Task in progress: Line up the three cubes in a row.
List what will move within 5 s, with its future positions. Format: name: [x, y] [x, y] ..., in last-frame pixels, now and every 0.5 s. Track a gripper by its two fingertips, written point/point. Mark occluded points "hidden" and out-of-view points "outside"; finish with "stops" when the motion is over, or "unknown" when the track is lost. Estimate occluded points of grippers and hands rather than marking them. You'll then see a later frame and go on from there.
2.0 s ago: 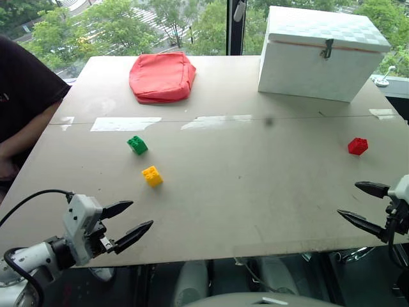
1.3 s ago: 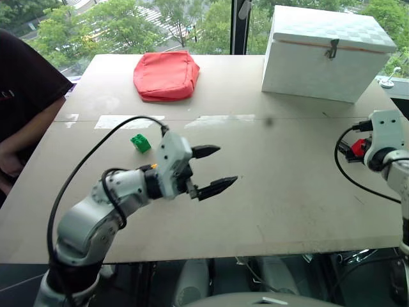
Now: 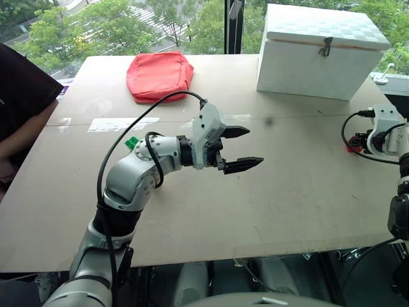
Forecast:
red cube: [356, 145] [289, 125] [255, 153] [256, 157] [259, 159] stops
green cube: [137, 145] [137, 145] [137, 145] [137, 145] [137, 145] [137, 145] [137, 145] [137, 144] [159, 144] [215, 145] [219, 152]
left gripper: [251, 131]/[264, 159] [208, 126]/[226, 152] [185, 157]/[202, 187] [186, 158]/[203, 188] [185, 161]/[202, 191] [133, 162]/[160, 173] [130, 141]/[144, 132] [135, 136]/[149, 138] [158, 134]/[170, 145] [218, 135]/[225, 151] [226, 145]/[228, 158]
right gripper: [356, 135]/[348, 145] [295, 116]/[285, 129] [253, 143]/[254, 159] [254, 146]/[255, 161] [252, 142]/[254, 167] [248, 129]/[251, 167] [267, 130]/[254, 169] [275, 133]/[260, 172] [285, 139]/[269, 177] [300, 145]/[282, 180] [311, 157]/[293, 191]

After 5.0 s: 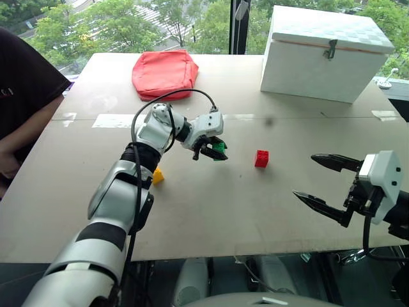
yellow cube: [152, 175] [152, 175] [152, 175] [152, 175] [152, 175] [153, 174] [157, 164] [174, 157] [181, 157] [184, 158] [185, 160]
left gripper: [226, 145]/[228, 158] [228, 148]/[228, 162] [229, 149]/[229, 164] [212, 137]/[217, 159] [174, 135]/[188, 154] [155, 155]/[167, 175] [156, 155]/[166, 171] [176, 149]/[182, 164] [183, 149]/[187, 164] [186, 150]/[189, 165] [190, 146]/[189, 169]
right gripper: [311, 157]/[293, 191] [314, 162]/[297, 196] [315, 162]/[297, 196] [310, 163]/[293, 197] [300, 163]/[286, 198] [293, 165]/[280, 201] [292, 167]/[279, 205] [288, 167]/[276, 206] [290, 169]/[276, 206] [291, 169]/[277, 207] [295, 168]/[281, 206]

